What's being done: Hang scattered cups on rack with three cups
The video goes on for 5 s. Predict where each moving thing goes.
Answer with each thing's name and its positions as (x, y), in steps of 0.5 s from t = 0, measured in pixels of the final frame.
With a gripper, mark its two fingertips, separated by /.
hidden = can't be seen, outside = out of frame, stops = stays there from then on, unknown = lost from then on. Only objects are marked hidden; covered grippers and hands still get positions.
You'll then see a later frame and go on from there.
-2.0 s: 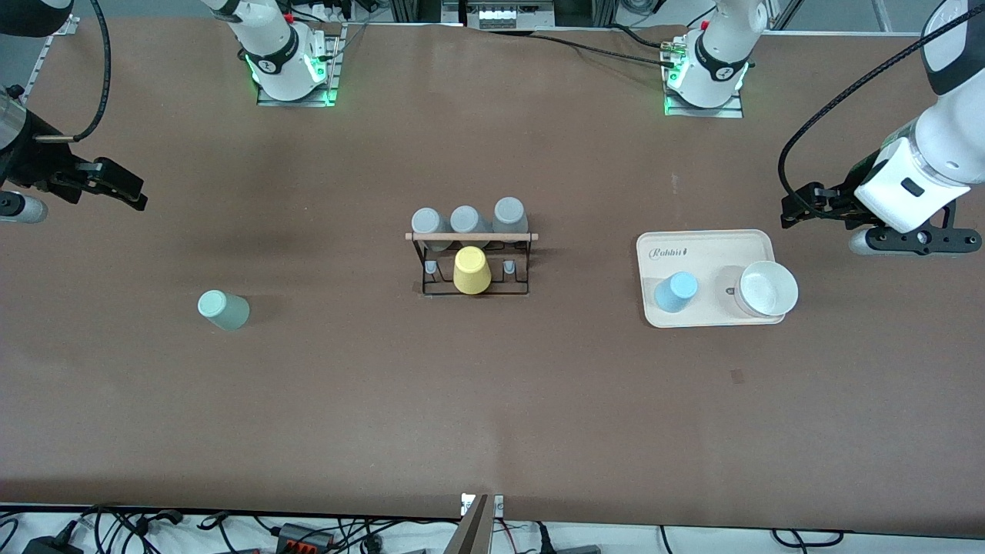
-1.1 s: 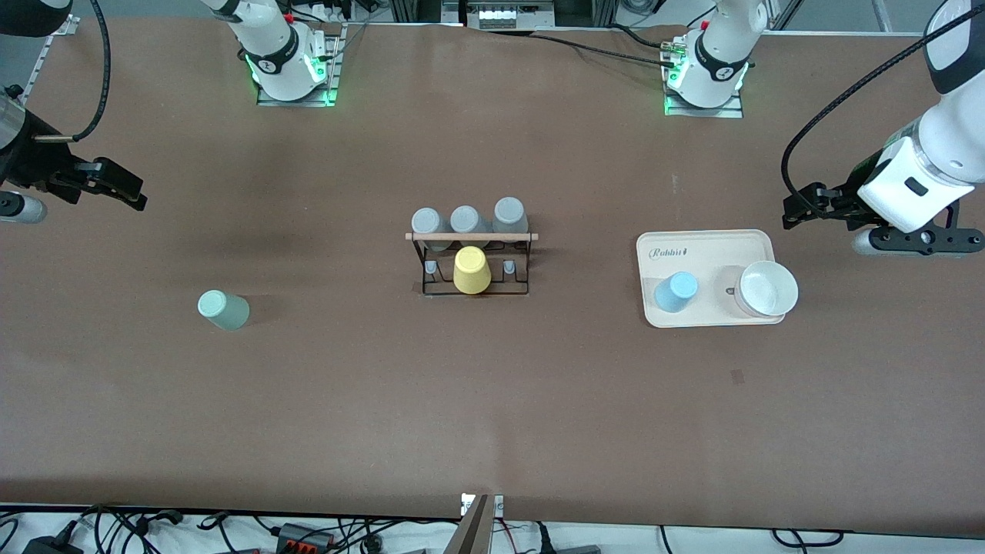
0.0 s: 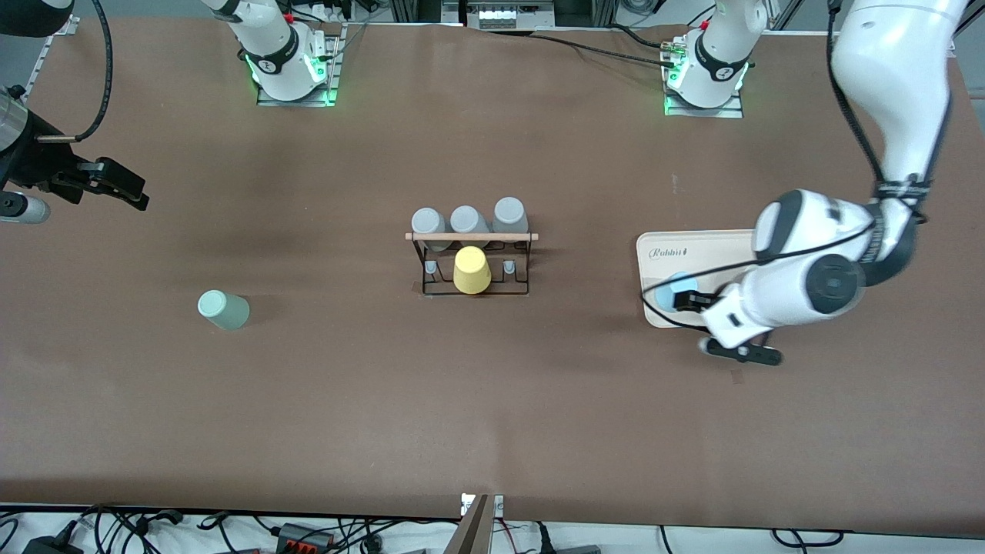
light blue cup: (676, 291) (676, 291) (676, 291) (673, 295) (633, 289) (539, 276) hidden hidden hidden (511, 274) (511, 274)
robot's left gripper: (680, 306)/(724, 314) (661, 300)/(701, 308) (662, 292)/(698, 297) (667, 295)/(694, 299) (635, 286)/(666, 291) (525, 271)/(557, 269) (504, 267)/(535, 265) (503, 269)/(534, 267) (499, 266)/(529, 266) (558, 298)/(608, 291) (721, 293)/(776, 287)
robot's right gripper: (82, 198)/(142, 204) (82, 197)/(143, 203) (70, 194)/(133, 201) (64, 190)/(128, 196) (75, 200)/(138, 205) (76, 198)/(139, 203) (70, 195)/(133, 201) (109, 216)/(166, 218) (144, 279)/(193, 280) (180, 301)/(224, 300) (186, 299)/(228, 297)

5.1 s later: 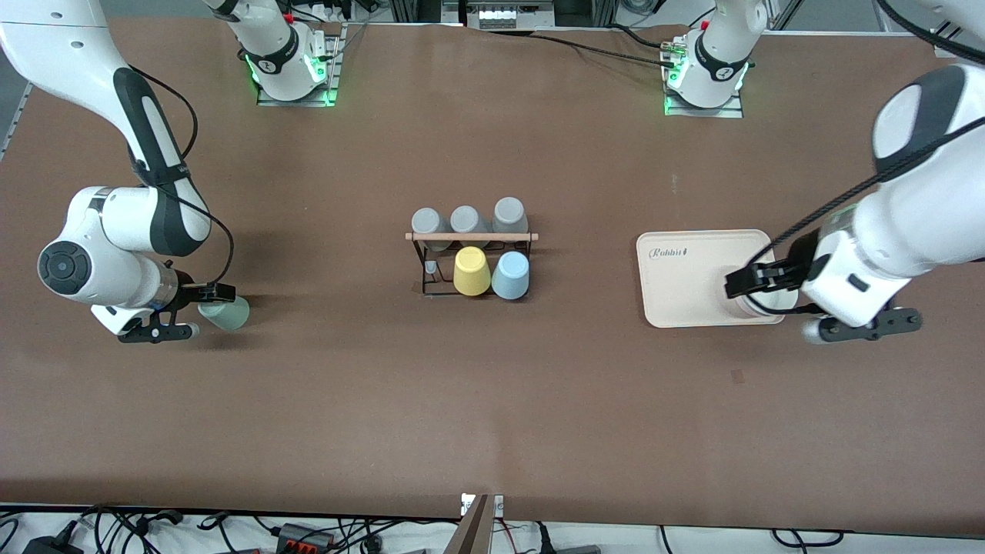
mint green cup: (223, 309) (224, 311) (227, 313) (251, 313) (333, 290) (403, 275) (430, 274) stops
robot's left gripper: (730, 291)/(784, 284) (733, 262)/(789, 260) (753, 255)/(812, 260) (761, 256)/(820, 262) (747, 250)/(805, 255) (769, 247)/(827, 250) (772, 236)/(831, 239) (773, 240)/(832, 242) stops
robot's right gripper: (186, 299)/(228, 297) (190, 299)/(230, 297) (201, 301)/(229, 299) (223, 299)/(254, 296) (308, 273)/(340, 273) (392, 250)/(424, 254) (408, 254)/(438, 259) (414, 259)/(443, 264) (409, 262)/(448, 268) (332, 293)/(382, 302) (154, 272)/(211, 283)

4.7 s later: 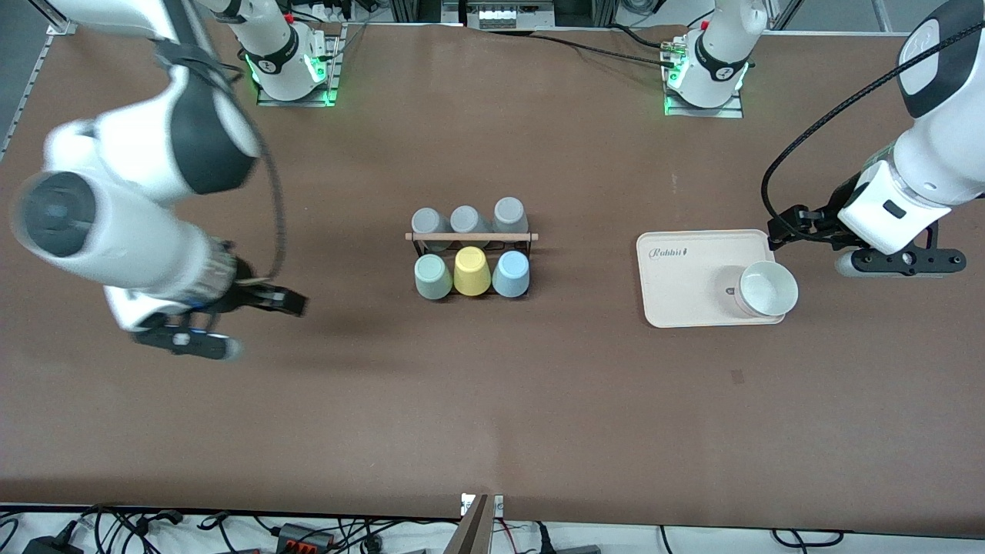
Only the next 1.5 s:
robot's right gripper: (245, 298)/(297, 309) (108, 243)/(168, 253) (84, 186)/(147, 197) (98, 185)/(157, 195)

